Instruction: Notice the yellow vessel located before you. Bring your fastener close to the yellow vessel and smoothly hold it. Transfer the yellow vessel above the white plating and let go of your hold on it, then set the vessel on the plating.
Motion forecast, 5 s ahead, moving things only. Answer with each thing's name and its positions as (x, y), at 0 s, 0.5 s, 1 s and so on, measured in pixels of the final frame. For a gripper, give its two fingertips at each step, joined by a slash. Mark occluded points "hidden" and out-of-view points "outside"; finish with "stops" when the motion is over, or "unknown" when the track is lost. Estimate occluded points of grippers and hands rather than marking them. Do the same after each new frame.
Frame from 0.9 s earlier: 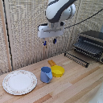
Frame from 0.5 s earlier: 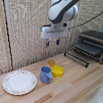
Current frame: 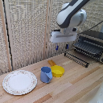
yellow bowl: (58, 71) (58, 71) (58, 71) (58, 71) (57, 70) (57, 66) (56, 62) (55, 53) (47, 50) (35, 52) (25, 59)
gripper: (67, 48)/(58, 49) (70, 56)/(62, 57) (71, 65)/(62, 66) (69, 70)/(61, 71) (66, 70)/(61, 72) (64, 70)/(63, 71) (63, 63)/(63, 63) (62, 52)/(62, 52) (55, 49)/(55, 49) (42, 51)/(42, 51) (29, 56)/(29, 56)

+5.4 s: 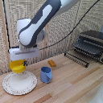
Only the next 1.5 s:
yellow bowl: (18, 66) (18, 71) (18, 76) (18, 79)
gripper: (26, 64)/(25, 65) (26, 74)/(25, 74) (24, 79)/(24, 79) unknown

